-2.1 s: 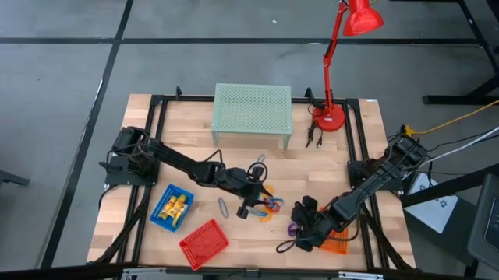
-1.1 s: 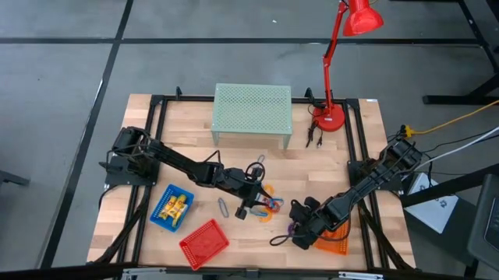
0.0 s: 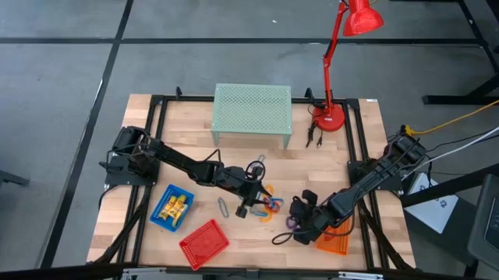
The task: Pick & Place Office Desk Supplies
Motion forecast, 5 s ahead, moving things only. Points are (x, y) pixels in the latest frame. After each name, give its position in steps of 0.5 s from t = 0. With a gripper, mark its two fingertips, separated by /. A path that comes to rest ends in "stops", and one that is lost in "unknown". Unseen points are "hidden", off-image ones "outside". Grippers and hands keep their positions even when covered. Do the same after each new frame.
purple ring: (292, 222) (293, 217) (316, 222) hidden hidden (325, 226) (325, 226) hidden hidden hidden hidden
robot's left gripper: (272, 190)/(270, 196) (272, 191)/(270, 197) (271, 192)/(269, 198) (271, 192)/(269, 199) (271, 193)/(269, 199) (268, 195)/(265, 201) (264, 204)/(262, 210) (271, 208)/(270, 215) (272, 208)/(273, 214) (266, 207)/(267, 213) (266, 210)/(267, 216)
robot's right gripper: (290, 217)/(290, 217) (292, 213)/(292, 213) (315, 219)/(315, 219) (333, 228)/(333, 228) (331, 230)/(333, 226) (321, 233)/(323, 223) (300, 212)/(303, 200) (296, 214)/(298, 202) (300, 222)/(301, 210) stops

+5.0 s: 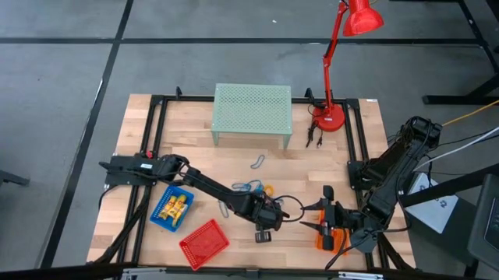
robot's left gripper: (266, 210)/(267, 216) (270, 201)/(271, 206) (266, 191)/(266, 198) (265, 183)/(265, 189) (266, 183)/(264, 189) (267, 184)/(264, 189) (265, 186)/(265, 186) (267, 178)/(267, 178) (277, 182)/(277, 182) (287, 175)/(287, 175) (284, 179)/(283, 181)

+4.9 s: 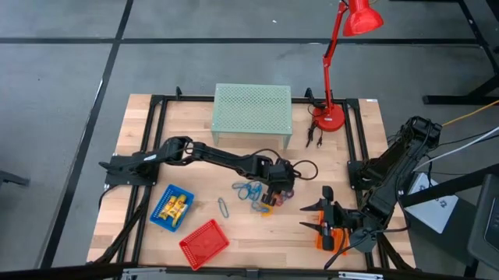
yellow ring: hidden (279, 189) hidden hidden hidden hidden hidden hidden (298, 205) (297, 216) (298, 216)
robot's left gripper: (284, 178)/(284, 179) (283, 171)/(281, 179) (280, 177)/(277, 182) (282, 176)/(279, 180) (281, 179)/(278, 183) (277, 175)/(277, 175) (288, 175)/(288, 175) (296, 190)/(296, 190) (299, 195)/(299, 195) (296, 207)/(296, 207) (296, 207)/(296, 207)
robot's right gripper: (300, 222)/(301, 210) (300, 223)/(301, 210) (300, 223)/(301, 210) (300, 223)/(301, 210) (300, 222)/(301, 209) (300, 222)/(301, 209) (300, 222)/(301, 209) (315, 229)/(314, 215) (320, 216)/(321, 203) (305, 216)/(307, 203) (300, 220)/(302, 207)

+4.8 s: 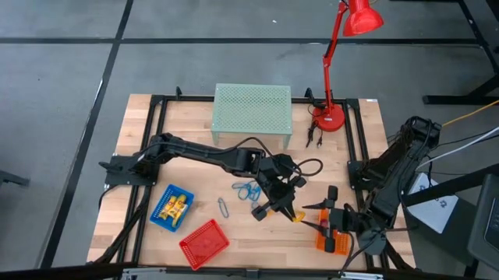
yellow ring: (298, 216) (298, 216) (297, 217) (301, 219) (314, 213) (324, 210) (328, 219) (330, 226) (327, 226) stops
robot's left gripper: (296, 207)/(296, 207) (297, 207)/(296, 207) (296, 207)/(296, 207) (291, 183)/(288, 190) (267, 171)/(264, 178) (226, 171)/(226, 179) (221, 174)/(221, 182) stops
robot's right gripper: (301, 220)/(302, 207) (295, 220)/(296, 207) (295, 215)/(295, 213) (301, 216)/(301, 215) (323, 216)/(323, 215) (321, 210)/(321, 208) (328, 229)/(328, 228) (335, 228)/(336, 226) (326, 239)/(329, 229) (305, 215)/(307, 206) (286, 196)/(291, 189)

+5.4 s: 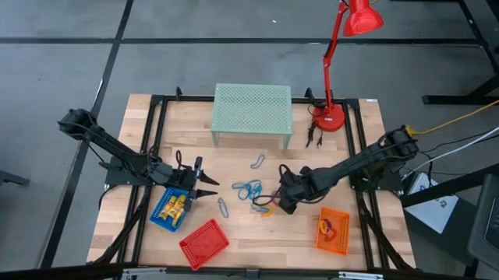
purple ring: hidden hidden hidden (286, 192) (303, 205) (319, 218) (332, 228) stops
robot's right gripper: (286, 194)/(291, 187) (292, 191)/(297, 185) (293, 187)/(294, 186) (288, 188)/(288, 187) (317, 219)/(317, 219) (334, 226)/(335, 225) (327, 236)/(331, 228) (294, 226)/(297, 217) (288, 225)/(288, 216) (279, 216)/(280, 207) (276, 221)/(276, 212)

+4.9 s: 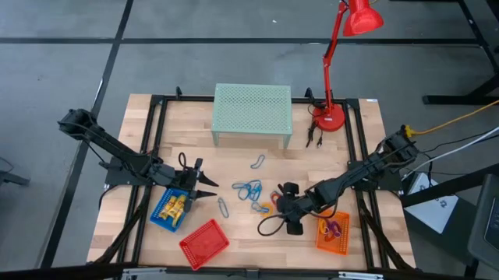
yellow ring: (267, 209) (267, 209) (267, 209) hidden hidden hidden (269, 208) (287, 208) (323, 209) hidden (326, 222)
robot's left gripper: (220, 179)/(219, 187) (220, 179)/(219, 187) (220, 179)/(219, 187) (220, 180)/(219, 187) (220, 180)/(219, 187) (220, 180)/(219, 187) (220, 180)/(219, 187) (219, 181)/(219, 188) (221, 182)/(221, 189) (240, 189)/(239, 197) (265, 204)/(263, 211)
robot's right gripper: (279, 217)/(279, 208) (271, 225)/(270, 216) (271, 224)/(270, 215) (269, 218)/(268, 209) (272, 218)/(271, 209) (272, 214)/(272, 209) (280, 216)/(280, 216) (292, 208)/(292, 208) (333, 218)/(334, 218) (332, 230)/(332, 229) (331, 235)/(337, 223)

